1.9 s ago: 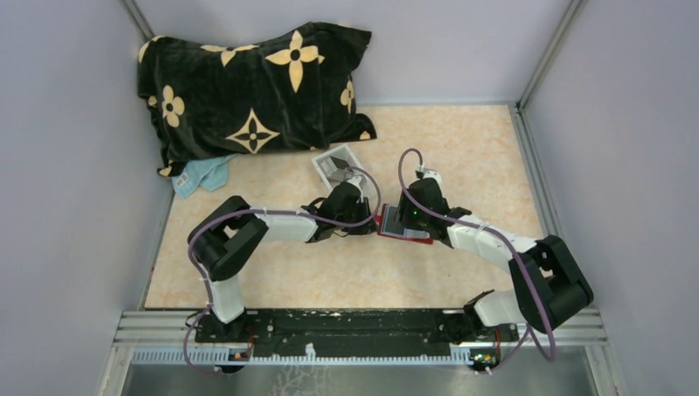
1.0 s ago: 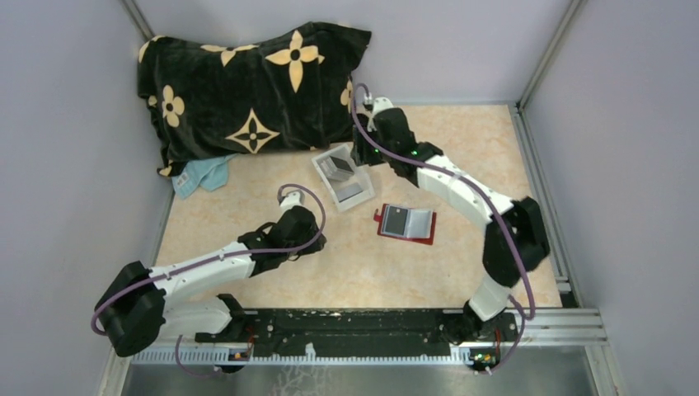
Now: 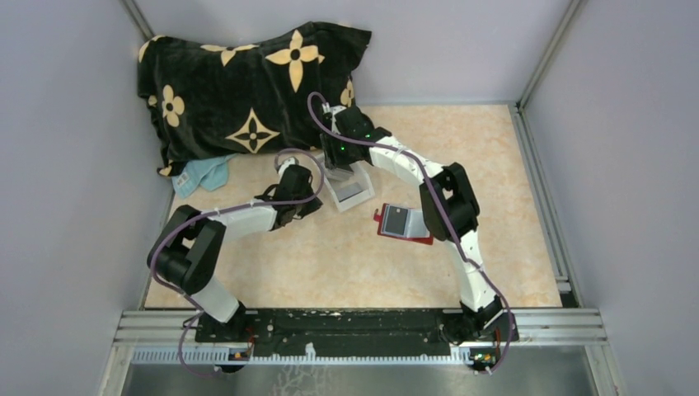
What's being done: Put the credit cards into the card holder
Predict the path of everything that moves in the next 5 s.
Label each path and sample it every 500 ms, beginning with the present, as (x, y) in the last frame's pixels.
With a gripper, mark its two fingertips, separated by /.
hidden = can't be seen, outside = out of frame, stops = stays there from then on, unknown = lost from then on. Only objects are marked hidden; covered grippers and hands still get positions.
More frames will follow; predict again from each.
black credit card: hidden hidden hidden hidden hidden hidden (361, 169) (364, 214) (362, 229) stops
robot's left gripper: (319, 201)/(319, 201) (324, 194)/(324, 194) (329, 190)/(329, 190) (329, 190)/(329, 190) (326, 189)/(326, 189) (321, 184)/(322, 183) (327, 179)/(331, 178) (350, 206)/(352, 208) (352, 218)/(353, 221) (354, 224)/(355, 228) (356, 223)/(357, 226)
robot's right gripper: (325, 166)/(337, 162) (325, 167)/(337, 163) (326, 166)/(333, 163) (325, 165)/(331, 163) (325, 162)/(328, 161) (341, 156)/(341, 156) (364, 164)/(364, 164) (372, 214)/(372, 214) (369, 220)/(369, 220) stops

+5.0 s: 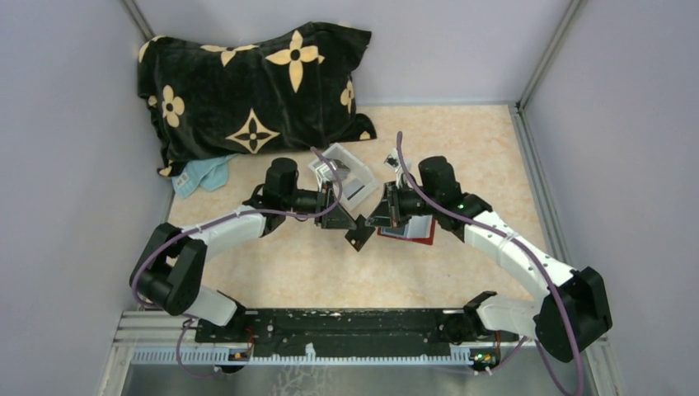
black credit card: (359, 233) (359, 234) (369, 234) (378, 230) (387, 224) (397, 217) (402, 215) (401, 217) (401, 223) (399, 222) (397, 215)
robot's left gripper: (356, 223)/(357, 226) (357, 226)/(357, 229) (362, 229)/(362, 229) (385, 215)/(385, 215) (397, 212)/(397, 212) (400, 212)/(400, 212) (401, 212)/(401, 212) (399, 214)/(399, 214) (399, 221)/(399, 221) (395, 221)/(395, 221) (393, 207)/(393, 207)
robot's right gripper: (365, 222)/(365, 222) (364, 222)/(364, 222) (368, 219)/(369, 219) (389, 205)/(395, 204) (411, 225)/(411, 225) (418, 235)/(418, 235) (425, 231)/(425, 231) stops

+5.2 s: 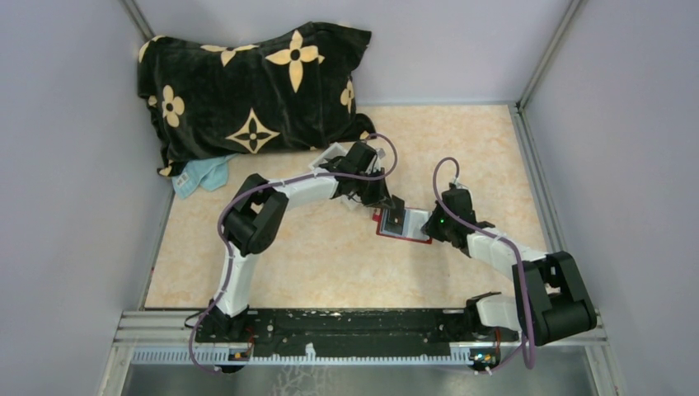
black credit card: (396, 211) (401, 221) (400, 223) (398, 218) (397, 216) (399, 218) (403, 222) (394, 215) (381, 212) stops
robot's left gripper: (394, 207)/(394, 207) (399, 219)/(399, 219) (397, 218)/(397, 218) (395, 213)/(395, 213) (394, 210)/(394, 210) (399, 216)/(399, 216) (401, 218)/(401, 218) (388, 200)/(388, 200) (366, 212)/(366, 212) (375, 207)/(375, 207) (374, 209)/(374, 209)

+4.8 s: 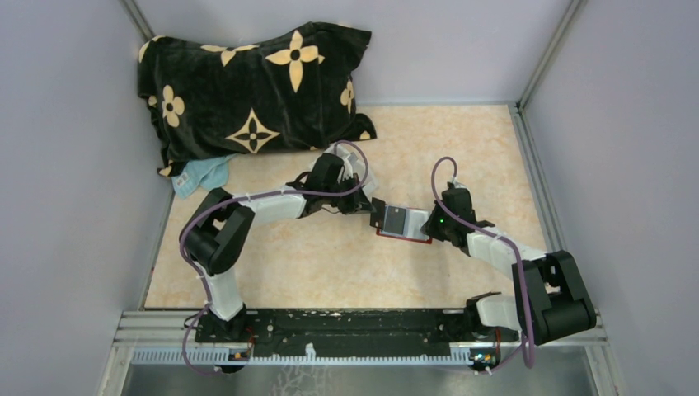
black credit card: (378, 213) (377, 215) (378, 214) (379, 213) (381, 215) (383, 217) (386, 217) (385, 225) (383, 225) (385, 226) (400, 213)
robot's left gripper: (375, 209)/(375, 209) (374, 212)/(374, 212) (376, 212)/(376, 212) (377, 210)/(377, 210) (378, 210)/(378, 210) (381, 212)/(381, 212) (384, 213)/(384, 213) (381, 220)/(381, 220) (380, 222)/(380, 222) (383, 223)/(383, 223) (395, 211)/(395, 211)

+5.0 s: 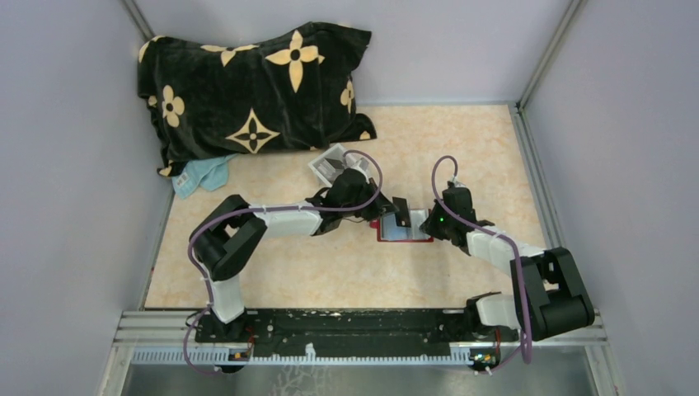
robot's left gripper: (398, 209)/(398, 209) (404, 216)/(404, 216) (400, 217)/(400, 217) (399, 216)/(399, 216) (399, 218)/(399, 218) (398, 219)/(398, 219) (398, 219)/(398, 219) (397, 220)/(397, 220) (399, 221)/(399, 221) (400, 222)/(400, 222) (405, 224)/(405, 224)
robot's right gripper: (422, 227)/(422, 227) (430, 230)/(430, 230) (437, 223)/(437, 223) (430, 226)/(430, 226) stops

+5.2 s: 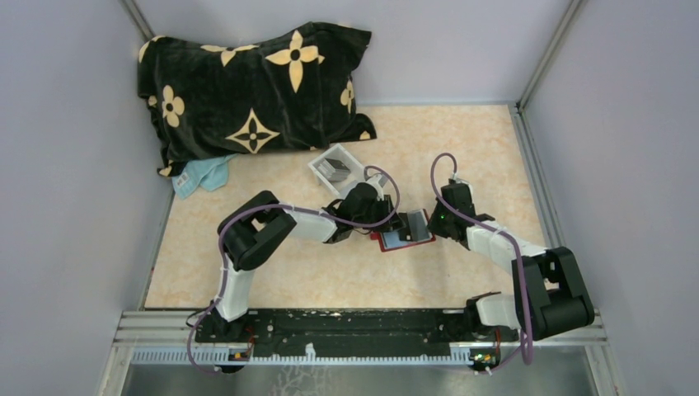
red card holder: (403, 231) (400, 231) (395, 232) (393, 233) (388, 235) (385, 236) (383, 238) (380, 240) (370, 244) (361, 248) (360, 248)
black credit card: (403, 226) (399, 228) (395, 229) (394, 229) (390, 230) (387, 232) (385, 234) (382, 236) (372, 238) (363, 242) (362, 244)
robot's left gripper: (401, 225)/(405, 225) (396, 225)/(404, 223) (392, 227)/(402, 225) (389, 227)/(402, 225) (383, 230)/(398, 229) (383, 232)/(398, 231) (384, 234)/(399, 231) (377, 237)/(393, 235) (368, 237)/(395, 233) (359, 242)/(385, 237) (358, 244)/(381, 236)
robot's right gripper: (429, 226)/(429, 226) (428, 226)/(428, 226) (428, 226)/(428, 226) (427, 227)/(427, 227) (425, 226)/(425, 226) (412, 224)/(412, 224) (411, 227)/(411, 227) (410, 233)/(410, 233) (410, 232)/(410, 232) (396, 235)/(396, 235) (384, 242)/(384, 242)

